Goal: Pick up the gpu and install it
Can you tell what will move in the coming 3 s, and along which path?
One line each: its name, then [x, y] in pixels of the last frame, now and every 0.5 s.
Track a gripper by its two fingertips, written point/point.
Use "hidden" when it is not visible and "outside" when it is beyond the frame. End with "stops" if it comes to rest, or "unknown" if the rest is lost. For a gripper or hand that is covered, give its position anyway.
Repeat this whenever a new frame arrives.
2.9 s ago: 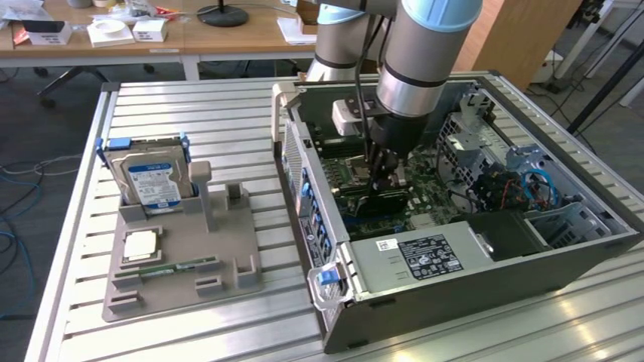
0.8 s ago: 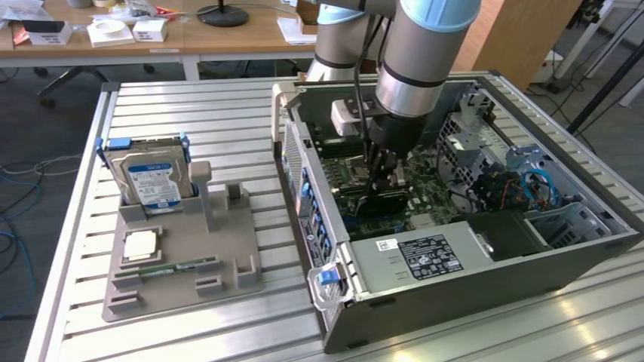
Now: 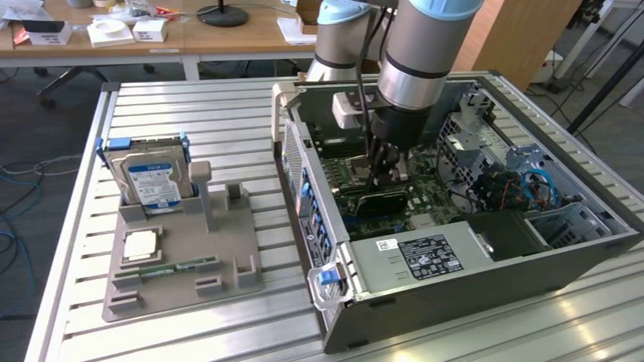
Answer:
gripper: [373, 189]/[373, 189] [374, 184]/[374, 185] [375, 180]/[376, 180] [377, 176]/[377, 177] [378, 172]/[378, 172] [380, 166]/[380, 166] [382, 160]/[382, 160]

